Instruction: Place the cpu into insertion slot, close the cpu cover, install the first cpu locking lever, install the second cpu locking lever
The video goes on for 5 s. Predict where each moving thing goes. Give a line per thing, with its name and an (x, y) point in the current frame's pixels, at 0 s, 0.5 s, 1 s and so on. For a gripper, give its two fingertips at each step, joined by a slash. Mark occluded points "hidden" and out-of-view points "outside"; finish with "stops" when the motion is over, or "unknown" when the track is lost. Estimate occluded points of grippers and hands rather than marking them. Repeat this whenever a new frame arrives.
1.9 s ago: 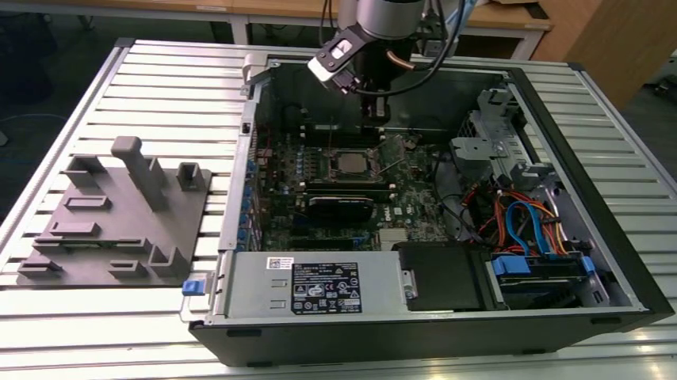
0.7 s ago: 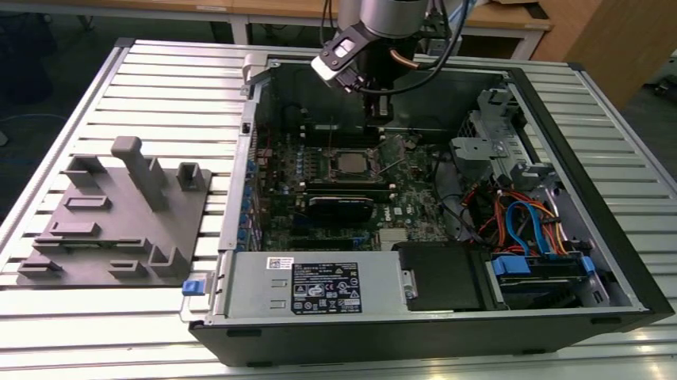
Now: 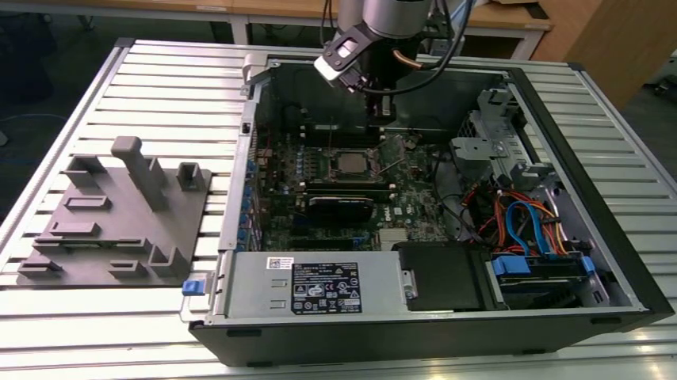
gripper: (369, 141)/(369, 140) (371, 141)/(371, 140) (371, 141)/(371, 140) (373, 141)/(373, 140) (373, 141)/(373, 140) (374, 141)/(374, 140) (378, 141)/(378, 141) (382, 141)/(382, 141) stops

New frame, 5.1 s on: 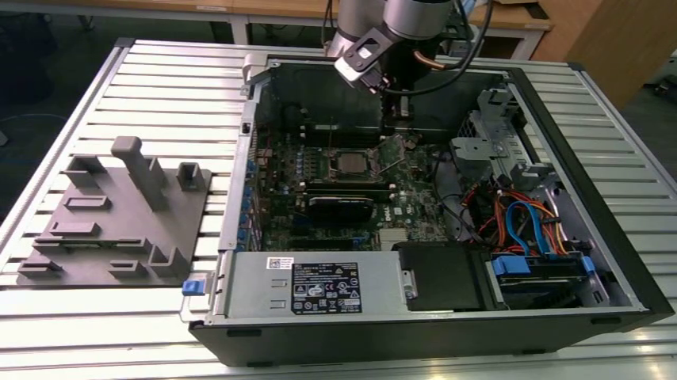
gripper: (385, 141)/(385, 141) (385, 141)/(385, 141) (385, 141)/(385, 141) (385, 141)/(385, 141) (388, 141)/(388, 141) (393, 141)/(393, 141) (399, 141)/(399, 141) (403, 142)/(403, 142) stops

